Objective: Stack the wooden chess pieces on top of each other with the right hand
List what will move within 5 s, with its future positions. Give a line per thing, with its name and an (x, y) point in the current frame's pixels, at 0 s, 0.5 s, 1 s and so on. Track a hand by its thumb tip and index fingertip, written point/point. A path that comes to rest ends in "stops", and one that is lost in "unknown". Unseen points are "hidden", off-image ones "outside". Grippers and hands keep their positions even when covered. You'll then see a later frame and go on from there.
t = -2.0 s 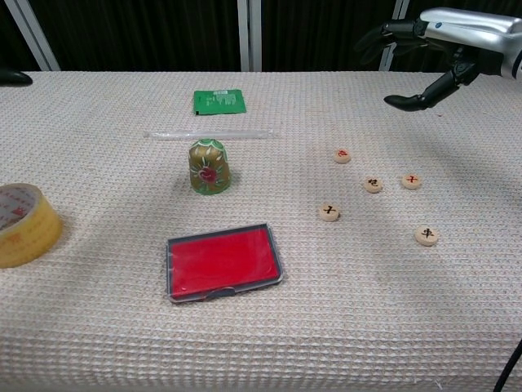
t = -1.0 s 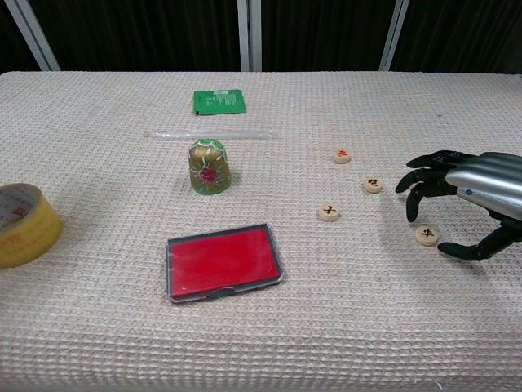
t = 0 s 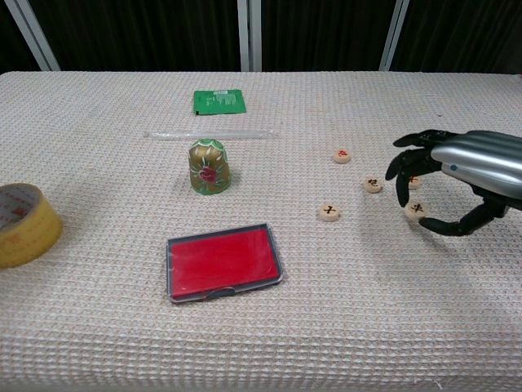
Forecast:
wooden chess piece with black character: (416, 211) (354, 197) (332, 204) (331, 207) stops
wooden chess piece with black character: (373, 185) (373, 185) (373, 185) (373, 185) (373, 185) (373, 185) (373, 185) (373, 184) (373, 176) (352, 195) (338, 200)
right robot hand: (421, 221)/(404, 204) (360, 207)/(345, 193) (337, 212)/(323, 199) (336, 216)/(321, 203) (339, 214)/(319, 199) (367, 200)/(344, 179) (383, 194)/(363, 171) (379, 192)/(364, 176) (378, 182)/(365, 169) (360, 203)/(344, 189) (346, 208)/(330, 195)

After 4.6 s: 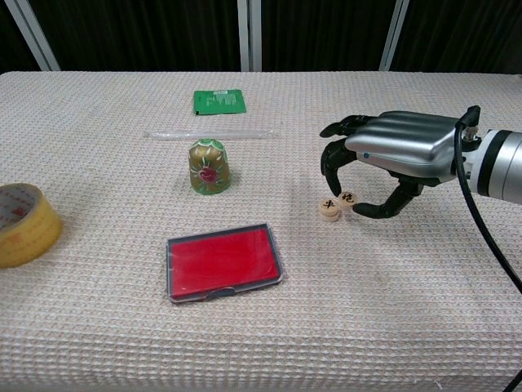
wooden chess piece with black character: (347, 200) (336, 201) (329, 201) stops
wooden chess piece with red character: hidden hidden (411, 181) hidden (411, 181) (411, 181) (410, 180) (405, 170) (343, 179) (332, 193) (332, 196)
right robot hand: (355, 208)/(338, 194) (344, 208)/(328, 195) (337, 208)/(319, 195) (338, 208)/(318, 195) (375, 186)/(350, 161) (416, 190)/(393, 164) (415, 188)/(399, 171) (410, 178)/(397, 163) (350, 187)/(334, 173) (338, 201)/(323, 187) (339, 203)/(322, 190)

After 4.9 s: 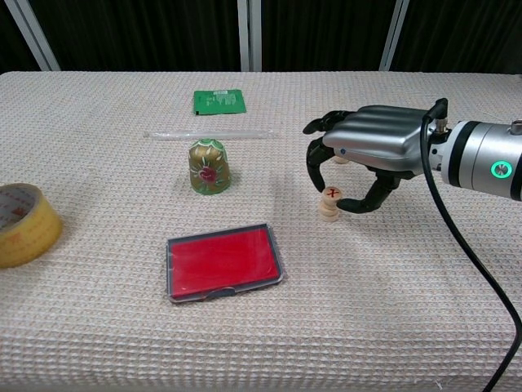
wooden chess piece with red character: (342, 156) (342, 156) (342, 156) (342, 156) (342, 156) (341, 156) (343, 150) (342, 159) (334, 181) (332, 188) (332, 188)
right robot hand: (338, 203)/(322, 190) (340, 203)/(323, 190) (358, 176)/(337, 156) (360, 160)/(339, 138) (347, 161)/(331, 144) (346, 163)/(334, 149) (346, 158)/(336, 145) (347, 168)/(333, 154) (341, 191)/(324, 177) (339, 198)/(323, 184) (340, 198)/(323, 185)

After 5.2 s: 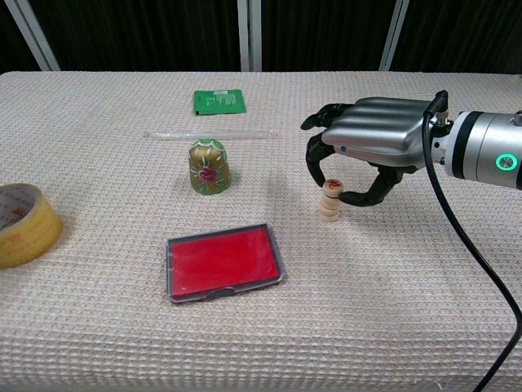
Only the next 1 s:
robot's right hand: (329, 176) (330, 177) (428, 95)

